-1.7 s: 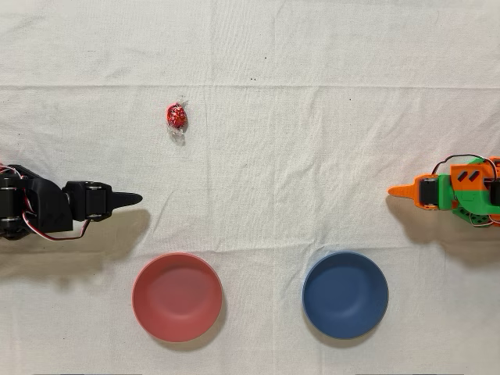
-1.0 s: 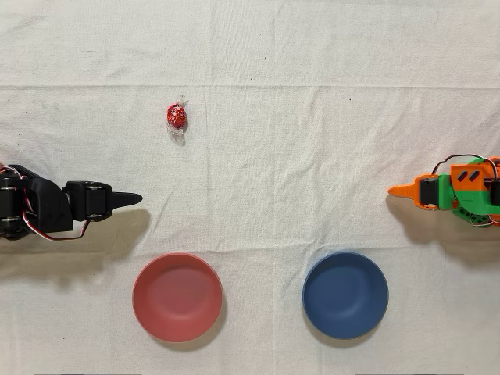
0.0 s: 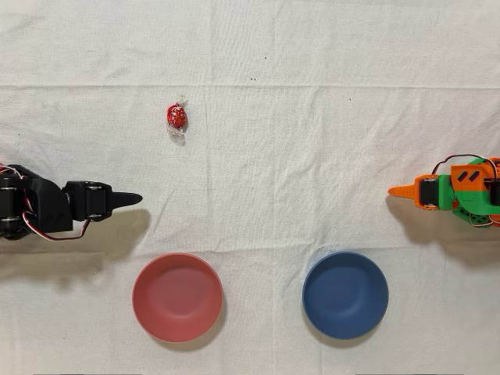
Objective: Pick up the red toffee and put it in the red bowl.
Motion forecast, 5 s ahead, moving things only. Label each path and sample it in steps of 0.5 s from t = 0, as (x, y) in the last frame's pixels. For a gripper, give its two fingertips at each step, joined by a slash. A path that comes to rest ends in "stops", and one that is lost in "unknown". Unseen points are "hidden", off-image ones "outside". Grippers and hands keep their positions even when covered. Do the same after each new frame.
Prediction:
gripper: (139, 198)/(139, 198) (139, 198)/(139, 198) (138, 204)/(138, 204) (140, 204)/(140, 204) (149, 161)/(149, 161) (155, 121)/(156, 120) (164, 110)/(164, 110) (171, 116)/(177, 111) (167, 124)/(191, 108) (169, 125)/(193, 109) (171, 123)/(195, 108)

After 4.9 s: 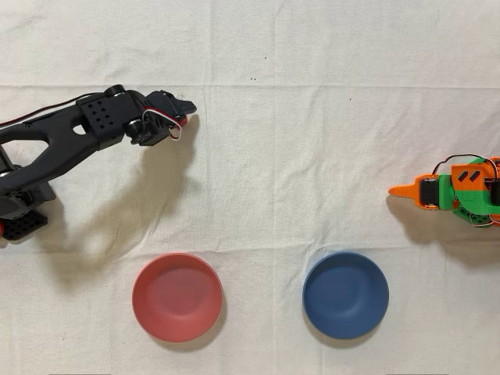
red wrapped toffee: (178, 117) (178, 121) (179, 124) (179, 127) (197, 159) (194, 239) (176, 303) (175, 303) (170, 297) (165, 291) (160, 285)
gripper: (170, 125)/(194, 110) (174, 121)/(198, 106) (173, 123)/(183, 117) (175, 131)/(183, 125) (196, 161)/(205, 156) (194, 242)/(204, 240) (173, 303)/(183, 304) (170, 307)/(183, 308) (165, 313)/(198, 315) (164, 314)/(187, 316) (165, 268)/(165, 268)

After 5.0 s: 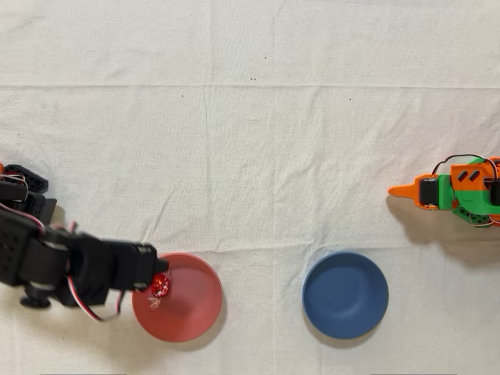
gripper: (165, 268)/(165, 268) (156, 235)/(156, 235) (144, 221)/(144, 221) (151, 211)/(151, 211) (151, 208)/(151, 208) (139, 207)/(139, 207) stops

